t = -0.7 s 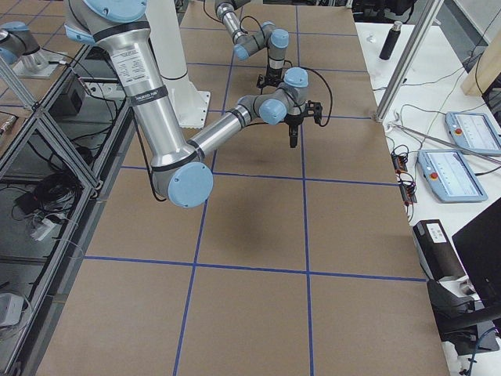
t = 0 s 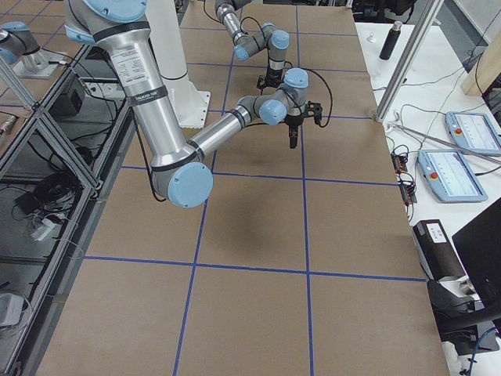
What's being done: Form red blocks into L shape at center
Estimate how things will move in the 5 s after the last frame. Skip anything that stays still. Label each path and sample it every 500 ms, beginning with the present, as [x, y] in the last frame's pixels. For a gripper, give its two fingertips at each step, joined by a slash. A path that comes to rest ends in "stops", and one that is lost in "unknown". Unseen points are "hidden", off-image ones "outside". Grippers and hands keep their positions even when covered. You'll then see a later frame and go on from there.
robot's left gripper: [261, 94]/[277, 97] [262, 94]/[278, 97] [265, 89]/[281, 92] [264, 66]/[279, 70] [266, 32]/[276, 38] [279, 2]/[283, 9] outside outside outside outside outside
robot's right gripper: [292, 131]/[292, 147] [292, 131]/[292, 147] [292, 131]/[293, 147] [297, 134]/[297, 150] [306, 153]/[307, 172] [309, 181]/[314, 203] [305, 190]/[310, 213] [302, 193]/[307, 216] [300, 196]/[305, 219] [296, 205]/[299, 229] [299, 207]/[302, 231]

